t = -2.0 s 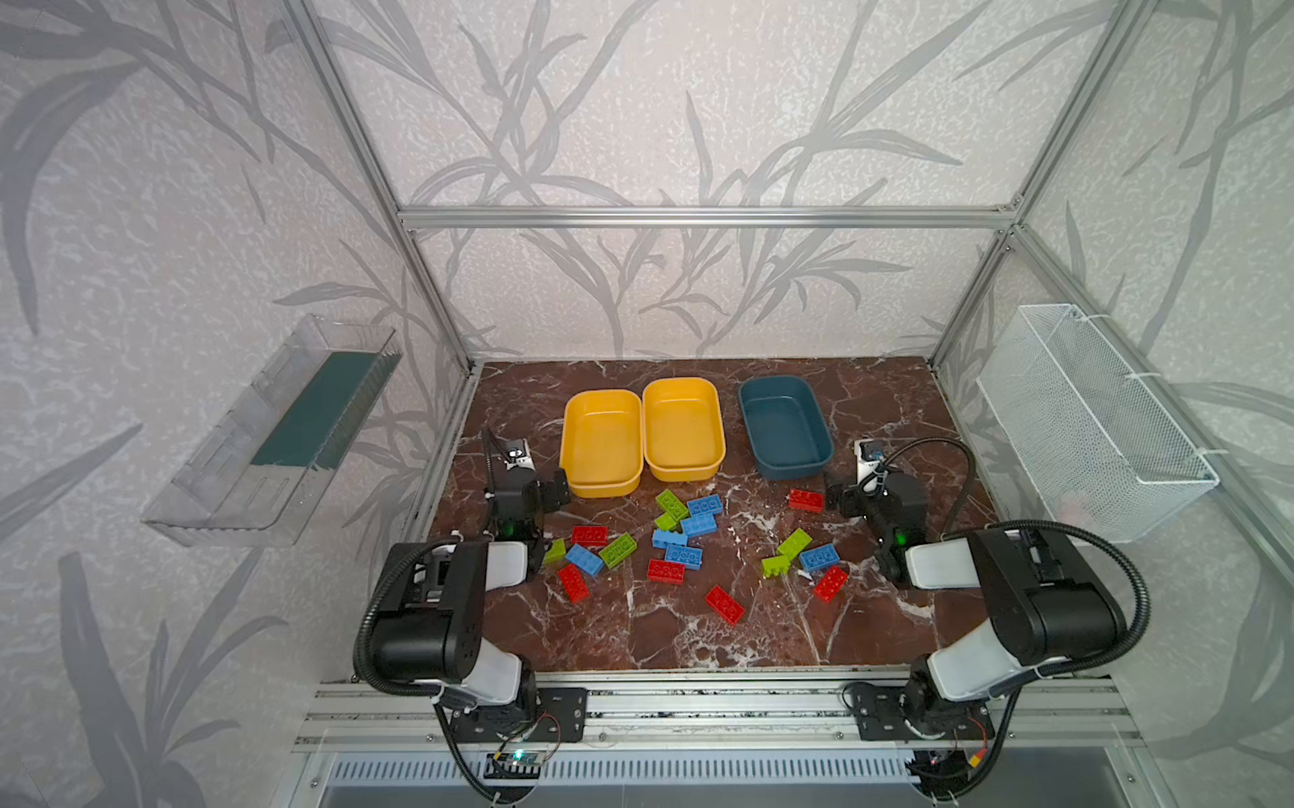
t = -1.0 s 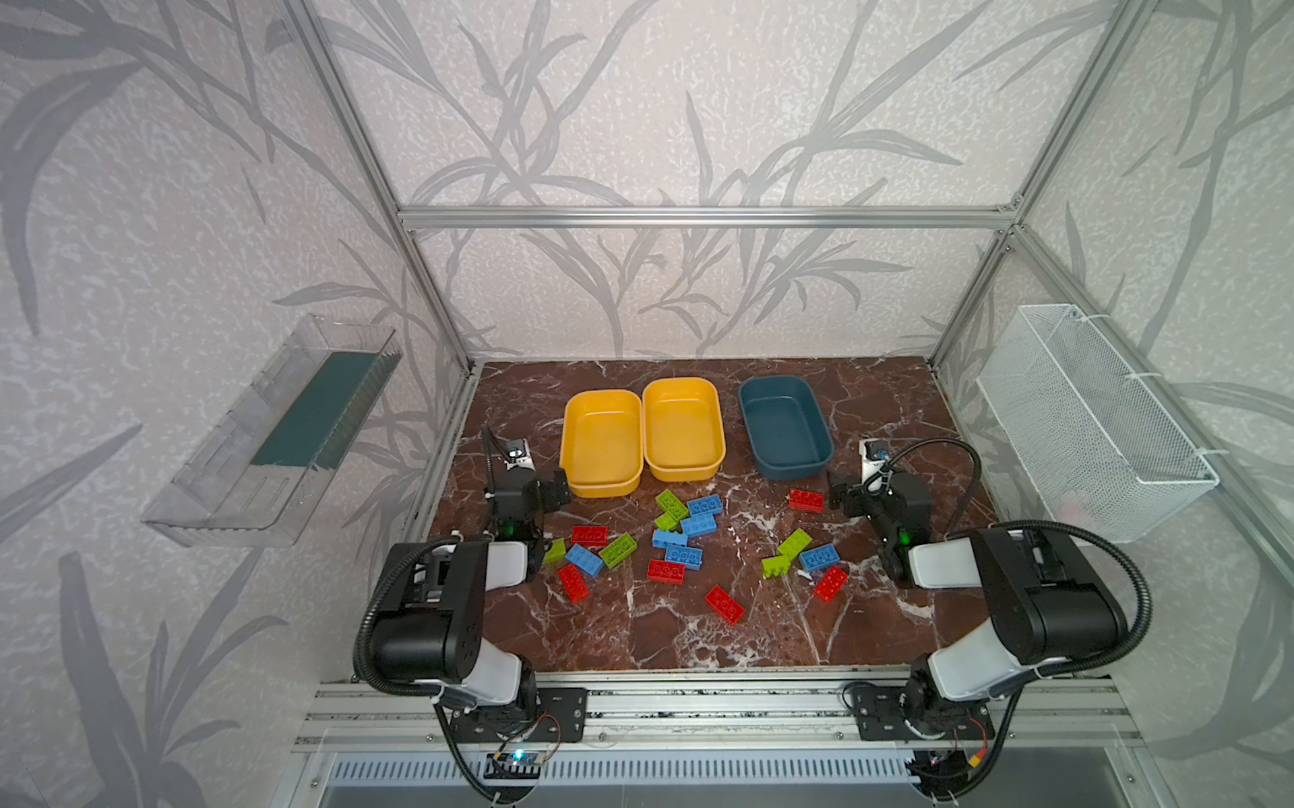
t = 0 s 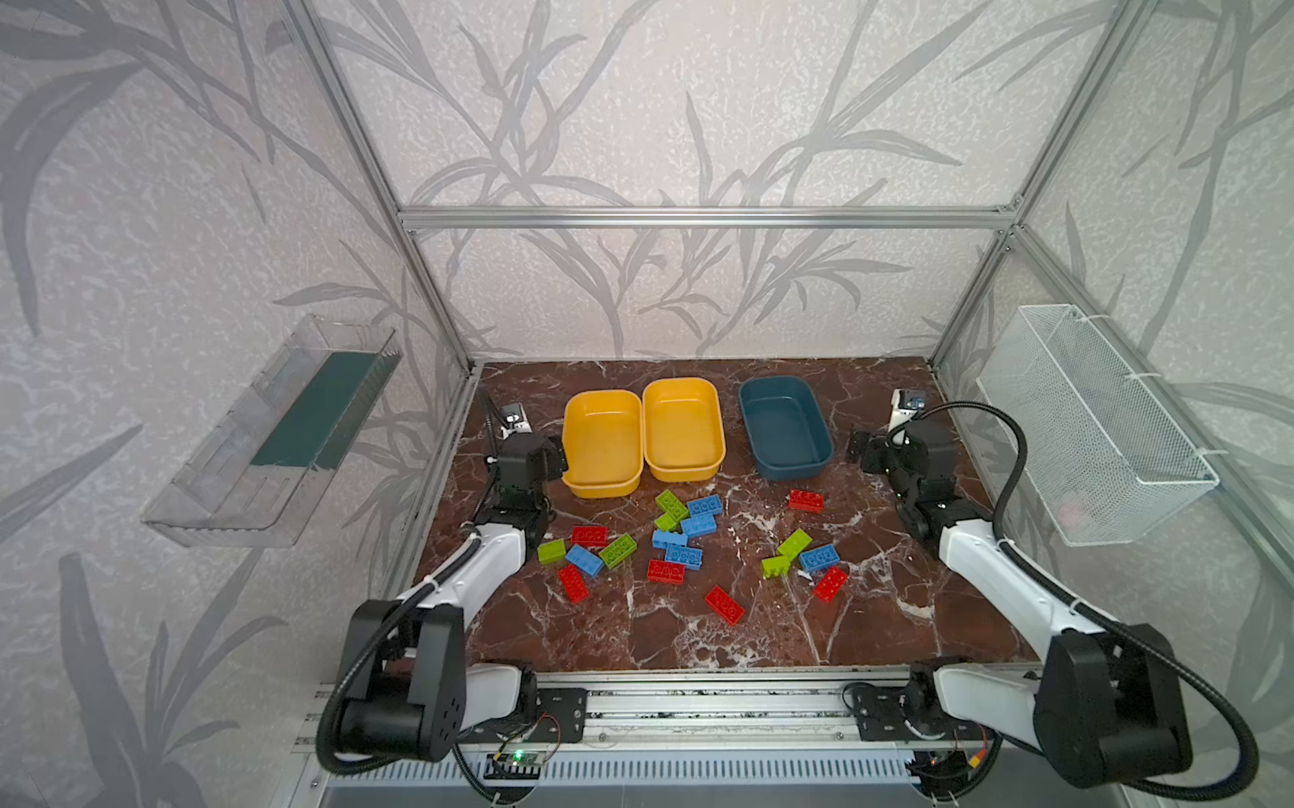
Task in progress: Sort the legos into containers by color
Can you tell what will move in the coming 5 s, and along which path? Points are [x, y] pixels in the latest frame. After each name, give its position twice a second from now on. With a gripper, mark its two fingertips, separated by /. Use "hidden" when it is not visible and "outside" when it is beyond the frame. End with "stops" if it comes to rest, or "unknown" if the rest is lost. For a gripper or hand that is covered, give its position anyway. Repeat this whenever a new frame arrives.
red lego brick: [805, 499] [805, 499] hidden hidden hidden hidden hidden hidden hidden hidden [778, 412]
robot's left gripper: [505, 445]/[548, 435] [602, 468]/[654, 474] [625, 496]/[676, 509] [620, 496]/[672, 509] [616, 497]/[668, 510] [618, 502]/[669, 516] [623, 510]/[673, 525] [641, 490]/[692, 505] [647, 479]/[697, 496] [651, 504]/[702, 526] [674, 551]/[722, 583]
robot's right gripper: [851, 426]/[905, 430] [818, 489]/[871, 497] [794, 509]/[844, 516] [786, 496]/[830, 503] [782, 495]/[820, 500] [788, 504]/[820, 506] [790, 470]/[824, 470] [762, 414]/[792, 414] [760, 407]/[795, 408] [789, 448]/[832, 450] [820, 568]/[866, 576]

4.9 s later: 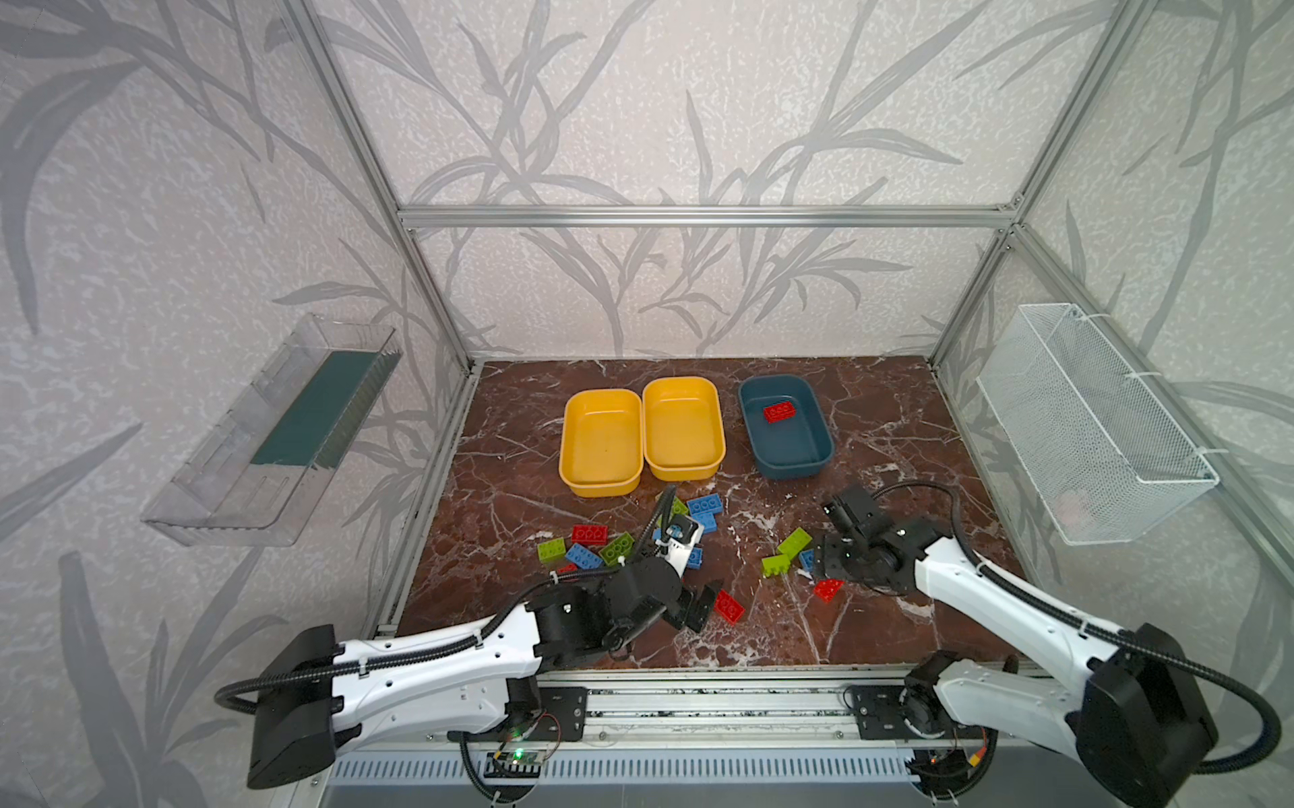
red lego brick: [831, 582] [831, 582] [831, 582] hidden [803, 442] [789, 418] hidden [774, 406] stops
robot's left gripper: [673, 549]/[721, 581] [672, 551]/[721, 582] [667, 552]/[716, 583] [657, 548]/[708, 575] [659, 523]/[710, 543] [649, 489]/[700, 501] [641, 495]/[692, 506] [618, 531]/[669, 537] [600, 575]/[649, 580] [592, 585]/[640, 588] [590, 591]/[637, 592]
robot's right gripper: [817, 560]/[864, 567] [819, 578]/[861, 589] [820, 585]/[845, 592] [828, 568]/[847, 572] [800, 458]/[818, 460] [776, 411]/[790, 414] [754, 410]/[781, 413] [756, 459]/[791, 458] [730, 582]/[763, 563] [714, 608]/[745, 586] [705, 619]/[729, 601]

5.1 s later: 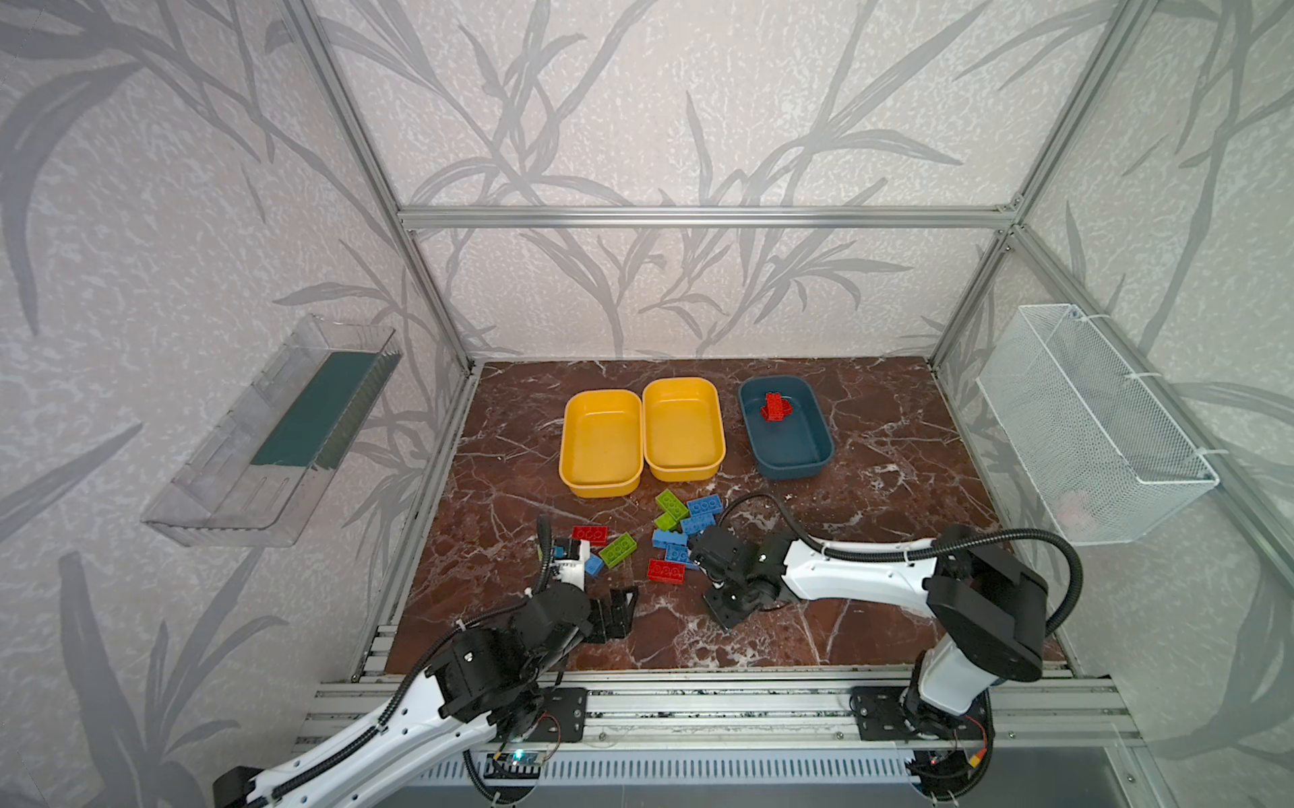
robot's left gripper: [590, 592]/[637, 592] [595, 589]/[644, 591] [629, 552]/[681, 556] [634, 542]/[687, 546] [631, 546]/[684, 551] [629, 561]/[680, 572] [638, 564]/[687, 577] [653, 562]/[685, 571] [648, 561]/[680, 570] [716, 463]/[748, 472] [759, 426]/[787, 436]
robot's right gripper: [710, 617]/[729, 602] [723, 572]/[738, 562] [773, 442]/[790, 441] [780, 431]/[796, 431] [767, 438]/[811, 441] [774, 455]/[826, 455] [808, 542]/[863, 539] [808, 541]/[862, 539] [808, 541]/[861, 537] [825, 555]/[878, 553] [840, 548]/[895, 552]

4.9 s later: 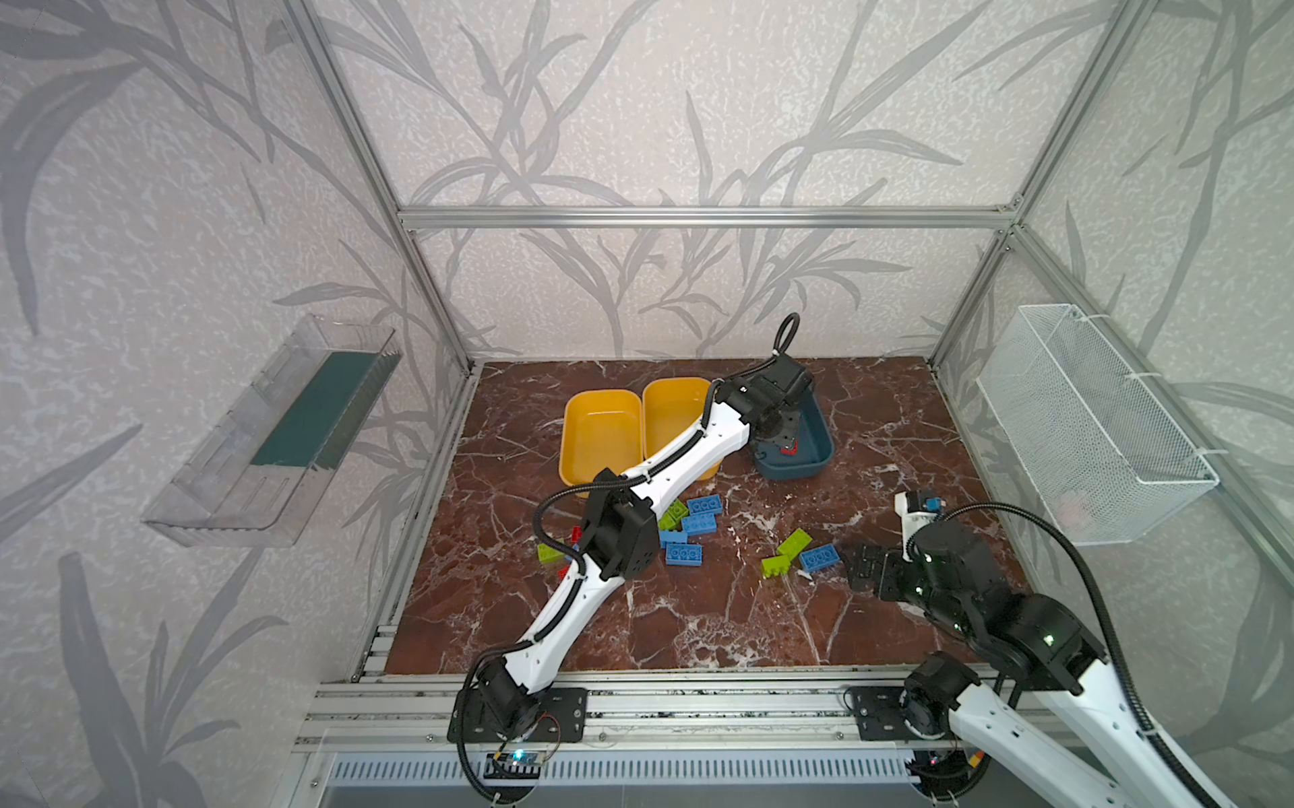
robot's left gripper: [759, 423]/[789, 431] [763, 427]/[791, 435] [762, 427]/[798, 439] [743, 428]/[788, 442] [625, 513]/[676, 520] [564, 530]/[615, 522] [571, 532]/[620, 523] [575, 537]/[614, 529] [578, 541]/[608, 533] [594, 516]/[626, 511] [695, 446]/[726, 448]
robot's right gripper: [840, 549]/[895, 553] [836, 548]/[892, 553] [834, 548]/[890, 553] [831, 548]/[887, 552] [802, 559]/[853, 555] [768, 577]/[819, 565] [770, 571]/[822, 560] [775, 567]/[827, 558] [777, 569]/[830, 560] [787, 569]/[840, 561] [821, 576]/[875, 572]

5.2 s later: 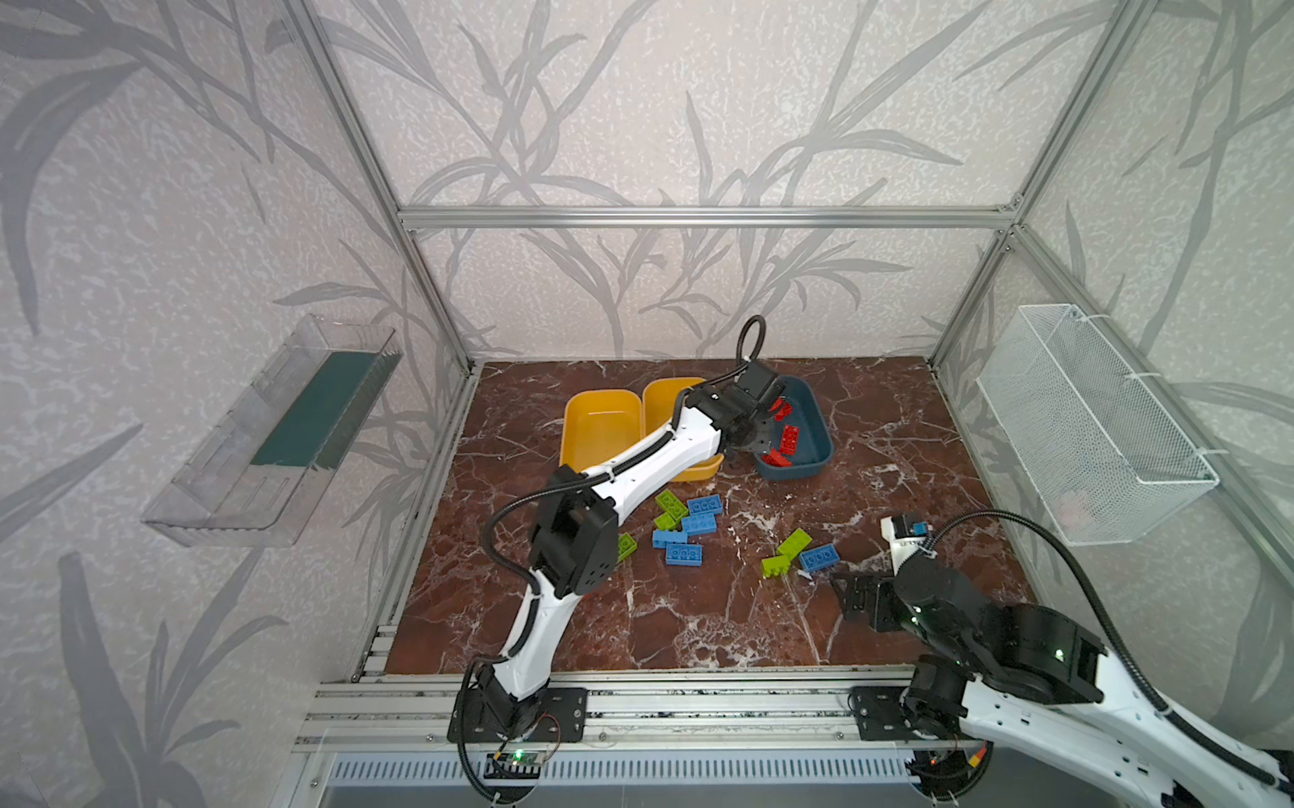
red lego brick: hidden [572, 582] hidden [572, 582] hidden hidden hidden hidden [578, 586] [584, 582] [679, 476]
robot's left gripper: [732, 430]/[762, 433] [768, 442]/[797, 447] [767, 434]/[812, 441] [707, 447]/[757, 455] [581, 560]/[628, 550] [554, 603]/[593, 585] [553, 607]/[584, 588] [556, 589]/[584, 573] [568, 581]/[582, 574] [577, 579]/[591, 573] [677, 460]/[692, 457]
robot's right gripper: [831, 577]/[885, 574] [846, 575]/[902, 573] [848, 572]/[906, 570] [821, 572]/[877, 565] [776, 573]/[829, 560] [764, 576]/[815, 560] [770, 571]/[822, 557] [771, 571]/[823, 558] [777, 572]/[829, 559] [782, 569]/[834, 555] [797, 569]/[849, 557]

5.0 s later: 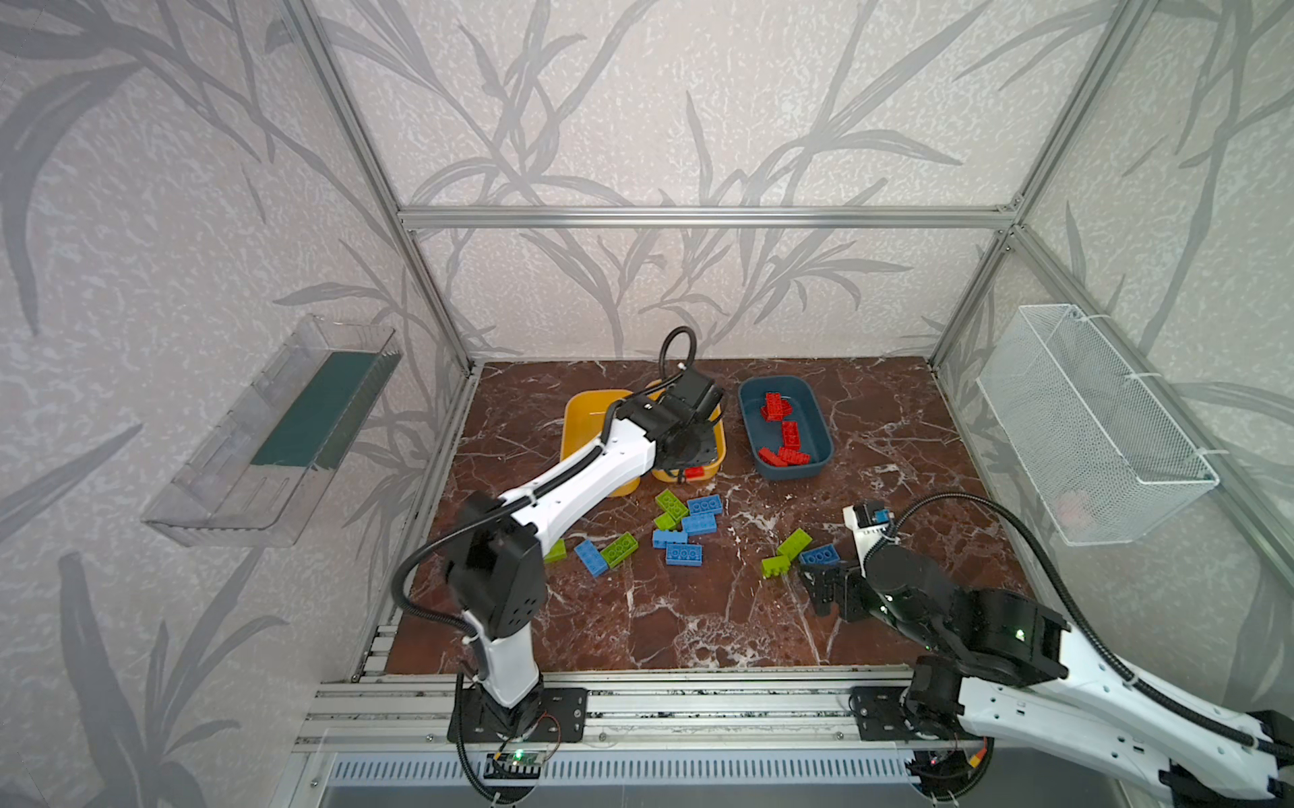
red lego brick: [685, 469] [768, 432] hidden hidden hidden [756, 416] stops
robot's left gripper: [687, 453]/[702, 451] [771, 420]/[784, 418] [763, 420]/[802, 417] [684, 450]/[728, 448] [535, 564]/[587, 544] [524, 567]/[571, 540] [531, 571]/[569, 547] [544, 554]/[564, 543] [548, 545]/[570, 534] [600, 449]/[622, 441] [668, 397]/[688, 393]
robot's right gripper: [799, 569]/[851, 557] [815, 565]/[871, 555] [820, 556]/[877, 549] [804, 561]/[859, 552] [770, 569]/[822, 554] [764, 571]/[816, 554] [767, 569]/[819, 553] [764, 570]/[816, 555] [741, 573]/[791, 557] [740, 568]/[790, 552] [764, 542]/[814, 534]

